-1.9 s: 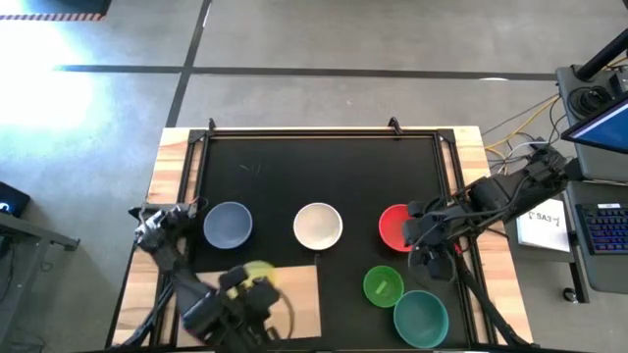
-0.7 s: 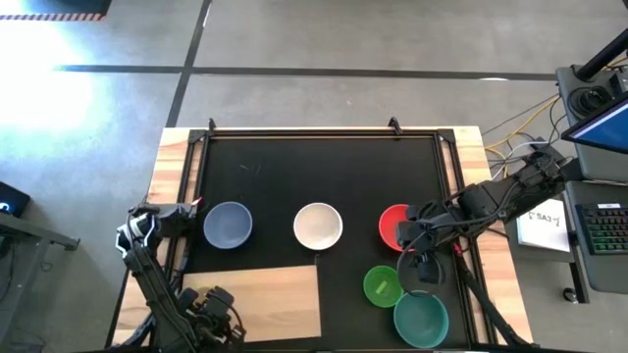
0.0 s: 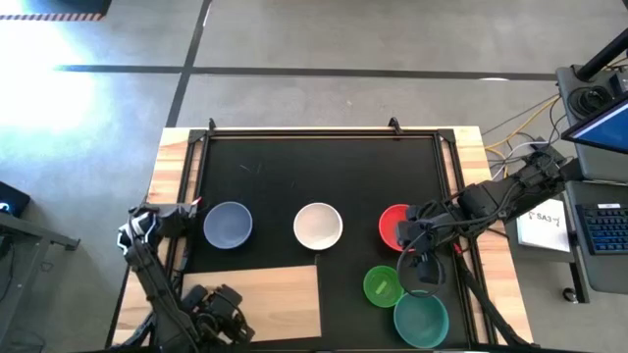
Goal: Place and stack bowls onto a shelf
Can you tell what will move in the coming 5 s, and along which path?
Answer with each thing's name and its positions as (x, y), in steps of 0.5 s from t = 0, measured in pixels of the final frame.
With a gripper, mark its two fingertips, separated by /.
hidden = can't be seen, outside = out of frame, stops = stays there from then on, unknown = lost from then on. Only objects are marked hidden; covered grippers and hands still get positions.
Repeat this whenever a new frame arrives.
small green bowl: (383, 286) hidden hidden hidden hidden hidden (381, 280) (379, 284) (383, 302) (392, 335) (390, 339)
left gripper: (203, 305)/(224, 320) (227, 298)/(249, 313) (245, 292)/(269, 307) (246, 292)/(269, 307) (248, 292)/(269, 308) (254, 292)/(269, 308) (260, 292)/(269, 308) (270, 290)/(276, 307) (294, 294)/(297, 313) (334, 305)/(333, 332) (350, 318)/(345, 345)
right gripper: (399, 235)/(404, 260) (381, 258)/(388, 281) (364, 277)/(374, 299) (362, 278)/(374, 297) (364, 279)/(376, 295) (367, 282)/(375, 292) (370, 285)/(375, 290) (374, 289)/(378, 294) (384, 304)/(388, 310) (402, 331)/(405, 337) (402, 334)/(405, 340)

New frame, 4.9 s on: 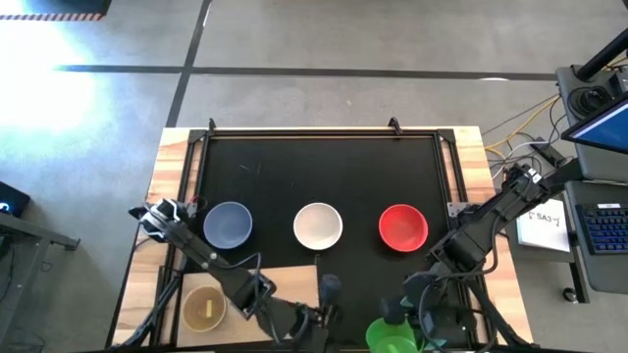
small green bowl: (391, 339) (385, 340) (378, 340) (371, 340) (370, 339) (369, 334) (370, 312) (362, 300) (320, 259) (249, 272) (204, 295)
left gripper: (349, 319)/(344, 345) (354, 318)/(349, 345) (359, 317)/(354, 345) (364, 316)/(359, 345) (365, 315)/(359, 344) (362, 315)/(354, 334) (357, 301)/(352, 312) (346, 299)/(343, 305) (315, 263)/(316, 270) (248, 272)/(253, 277) (207, 294)/(213, 297)
right gripper: (403, 334)/(406, 340) (399, 335)/(402, 341) (395, 335)/(398, 341) (391, 335)/(394, 341) (388, 335)/(391, 340) (384, 334)/(387, 339) (373, 320)/(392, 320) (376, 253)/(396, 269) (387, 227)/(405, 244) (390, 219)/(407, 236) (387, 224)/(403, 239)

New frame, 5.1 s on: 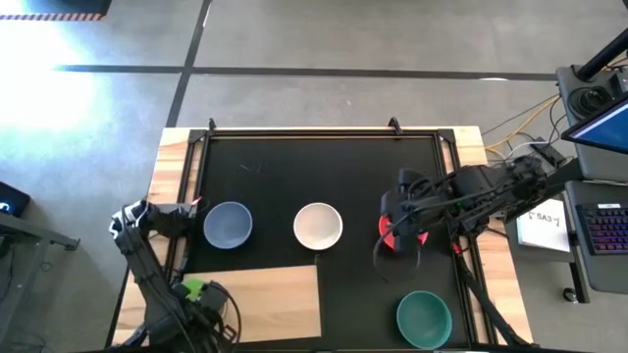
left gripper: (201, 298)/(207, 301) (203, 299)/(209, 302) (204, 304)/(210, 307) (203, 303)/(209, 306) (202, 303)/(209, 306) (201, 303)/(211, 306) (194, 299)/(215, 304) (204, 283)/(226, 285) (213, 267)/(238, 266) (219, 236)/(241, 232) (220, 226)/(232, 222)
right gripper: (386, 226)/(402, 240) (387, 227)/(403, 242) (391, 226)/(407, 240) (391, 225)/(407, 239) (391, 225)/(407, 239) (391, 225)/(407, 239) (391, 225)/(407, 239) (391, 219)/(407, 234) (391, 213)/(406, 229) stops

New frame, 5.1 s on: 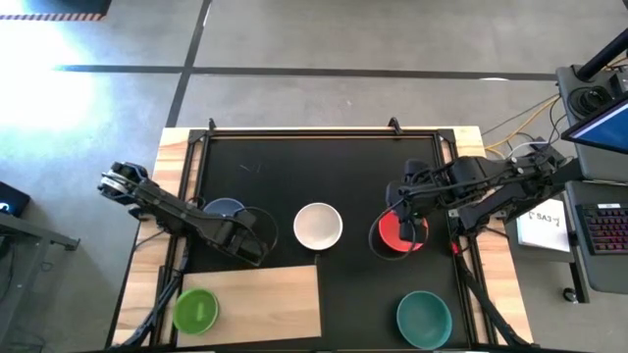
blue bowl: (224, 222) (219, 227) (253, 233) (270, 272) (273, 291) (275, 307) stops
white bowl: (318, 227) (318, 227) (318, 227) (318, 227) (318, 227) (318, 227) (318, 227) (318, 227) (326, 220) (335, 214) (344, 227)
left gripper: (220, 225)/(230, 222) (222, 227)/(228, 225) (249, 237)/(255, 236) (267, 280)/(273, 279) (270, 298)/(276, 297) (272, 312)/(280, 311) (270, 311)/(286, 306) (269, 309)/(291, 302) (271, 306)/(294, 299) (273, 304)/(296, 297) (285, 306)/(306, 303)
right gripper: (391, 209)/(407, 225) (391, 206)/(407, 222) (391, 206)/(407, 222) (390, 207)/(404, 223) (380, 212)/(390, 232) (368, 218)/(375, 239) (350, 227)/(360, 243) (332, 237)/(344, 247) (337, 231)/(346, 239) (341, 225)/(347, 231) (351, 238)/(354, 243)

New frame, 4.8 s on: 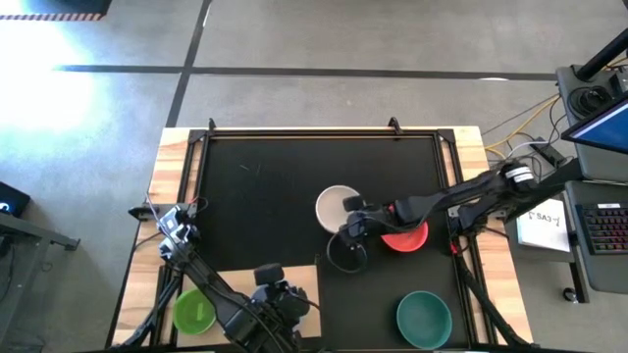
white bowl: (339, 210) (350, 254) (361, 298) (364, 328) (358, 332) (351, 328) (322, 318) (278, 309) (271, 311) stops
left gripper: (274, 302)/(297, 295) (302, 312)/(319, 315) (330, 322)/(340, 334) (349, 330)/(353, 348) (350, 335)/(352, 348) (342, 337)/(346, 343) (318, 332)/(322, 338) (283, 330)/(287, 335) (274, 327)/(279, 331) stops
right gripper: (344, 222)/(347, 227) (361, 263)/(364, 268) (377, 304)/(380, 309) (385, 330)/(388, 336) (381, 331)/(385, 341) (380, 316)/(387, 335) (383, 288)/(392, 313) (382, 274)/(394, 297) (383, 269)/(397, 287) (391, 252)/(408, 266) (399, 242)/(413, 257)

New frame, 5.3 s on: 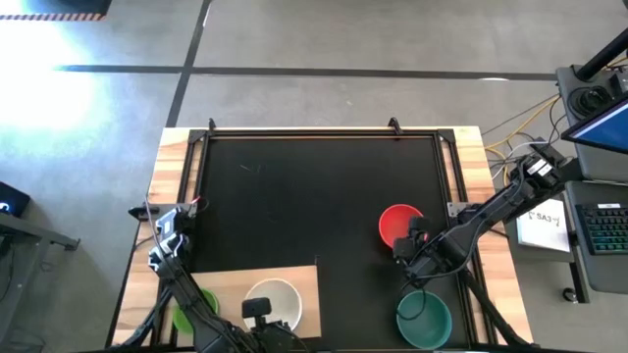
red bowl: (403, 227) (403, 227) (403, 227) (404, 230) (401, 236) (386, 313) (383, 329) (384, 332) (386, 335) (388, 337) (382, 339)
left gripper: (272, 321)/(281, 325) (267, 317)/(287, 323) (267, 319)/(289, 325) (275, 318)/(297, 326) (286, 319)/(307, 329) (318, 329)/(326, 349) (348, 330)/(354, 350) (360, 328)/(367, 349) (367, 329)/(373, 349) (372, 338)/(374, 349) (373, 342)/(375, 348)
right gripper: (398, 242)/(412, 257) (398, 242)/(412, 257) (402, 244)/(409, 253) (403, 246)/(409, 253) (400, 252)/(405, 257) (403, 309)/(406, 315) (403, 324)/(406, 329) (405, 328)/(408, 334) (407, 330)/(410, 336) (408, 331)/(411, 337) (401, 330)/(408, 342)

